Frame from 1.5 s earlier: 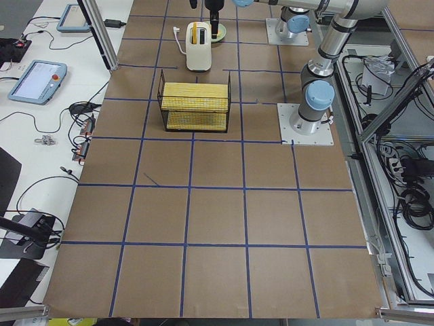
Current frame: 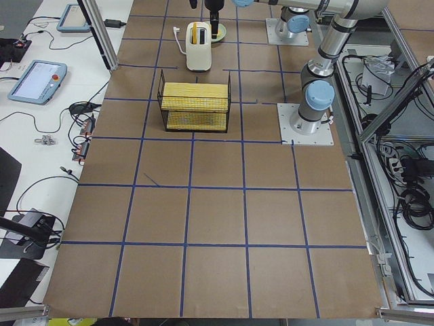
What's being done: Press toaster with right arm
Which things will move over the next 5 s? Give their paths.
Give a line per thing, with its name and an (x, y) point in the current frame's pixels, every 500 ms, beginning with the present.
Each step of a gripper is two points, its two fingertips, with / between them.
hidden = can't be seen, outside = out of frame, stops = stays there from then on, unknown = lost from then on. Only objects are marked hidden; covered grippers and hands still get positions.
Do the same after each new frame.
left gripper: (193, 8)/(195, 8) (193, 8)/(195, 8) (193, 8)/(195, 8) (193, 8)/(195, 8) (193, 8)/(195, 8) (193, 8)/(195, 8) (194, 10)/(195, 10) (194, 13)/(195, 13) (195, 17)/(196, 17) (196, 20)/(197, 20) (197, 24)/(198, 24)

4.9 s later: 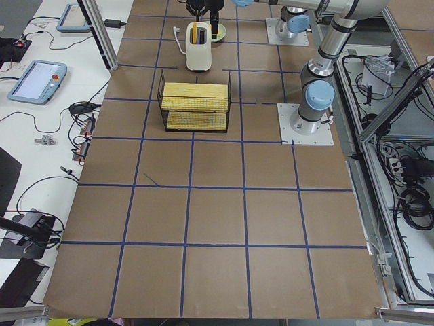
left gripper: (197, 23)/(198, 23) (197, 26)/(198, 26) (197, 28)/(198, 28) (197, 31)/(198, 31) (197, 31)/(198, 31) (196, 26)/(198, 26) (195, 21)/(197, 21) (194, 16)/(196, 16) (194, 10)/(195, 10) stops

